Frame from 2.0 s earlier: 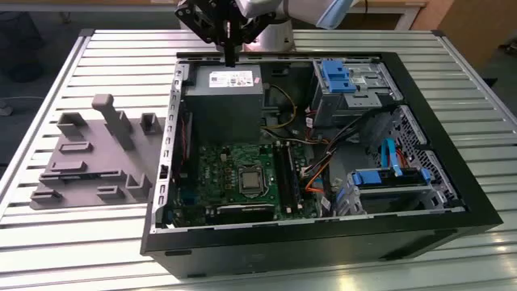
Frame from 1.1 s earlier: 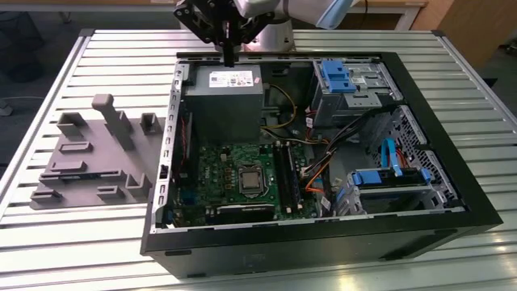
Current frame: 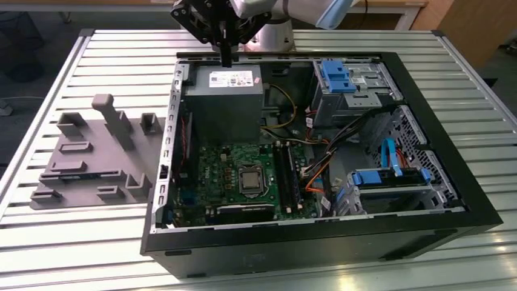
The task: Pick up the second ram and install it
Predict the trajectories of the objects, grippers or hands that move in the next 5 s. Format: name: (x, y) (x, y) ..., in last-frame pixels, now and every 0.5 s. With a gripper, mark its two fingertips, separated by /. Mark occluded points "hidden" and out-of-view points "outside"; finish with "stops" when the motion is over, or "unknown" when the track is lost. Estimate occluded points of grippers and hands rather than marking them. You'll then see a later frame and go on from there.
gripper: (227, 70)/(226, 70) (226, 70)/(225, 70) (225, 70)/(225, 70) (224, 70)/(224, 70) (223, 70)/(223, 70) (221, 70)/(220, 70) (218, 70)/(218, 71) (216, 71)/(216, 71) (214, 71)/(214, 71) stops

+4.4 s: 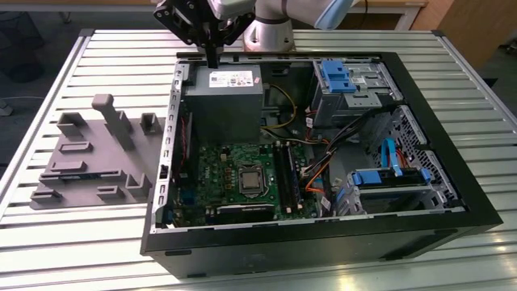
gripper: (213, 71)/(213, 71) (212, 71)/(212, 71) (210, 72)/(210, 72) (209, 72)/(209, 72) (207, 72)/(207, 72) (206, 72)/(205, 72) (204, 73)/(204, 73) (202, 73)/(202, 73) stops

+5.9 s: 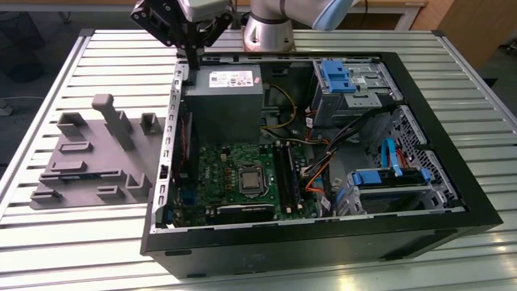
gripper: (194, 73)/(194, 73) (193, 73)/(192, 73) (191, 74)/(190, 74) (189, 74)/(188, 74) (186, 74)/(186, 74) (184, 74)/(184, 74) (182, 74)/(181, 74) (179, 75)/(179, 75) stops

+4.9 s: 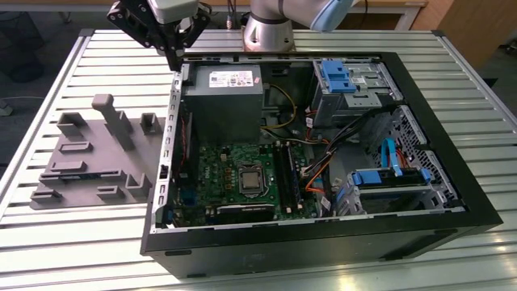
gripper: (176, 75)/(176, 75) (175, 75)/(175, 75) (174, 75)/(174, 75) (173, 75)/(173, 75) (172, 75)/(171, 75) (171, 75)/(170, 75) (169, 75)/(169, 75) (167, 76)/(167, 76) (165, 76)/(164, 76) stops

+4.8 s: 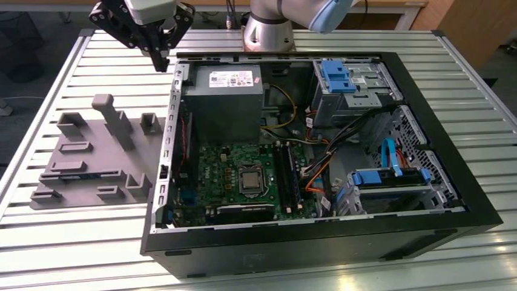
gripper: (162, 76)/(161, 76) (160, 76)/(160, 76) (159, 77)/(158, 77) (157, 77)/(157, 77) (156, 77)/(155, 77) (154, 77)/(153, 77) (152, 78)/(151, 78) (150, 78)/(150, 78) (148, 78)/(148, 78) stops

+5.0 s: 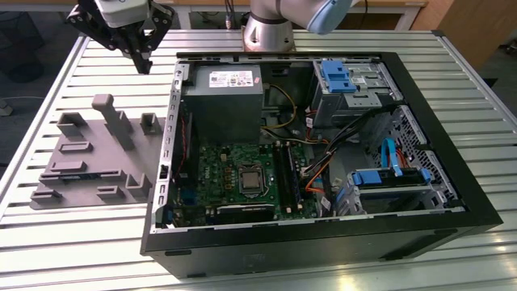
gripper: (144, 78)/(144, 78) (142, 79)/(142, 79) (140, 79)/(140, 79) (137, 79)/(137, 79) (133, 81)/(132, 81) (126, 84)/(126, 84) (119, 88)/(119, 88) (116, 88)/(115, 88) (115, 88)/(115, 88) (110, 90)/(110, 90) (99, 94)/(99, 94)

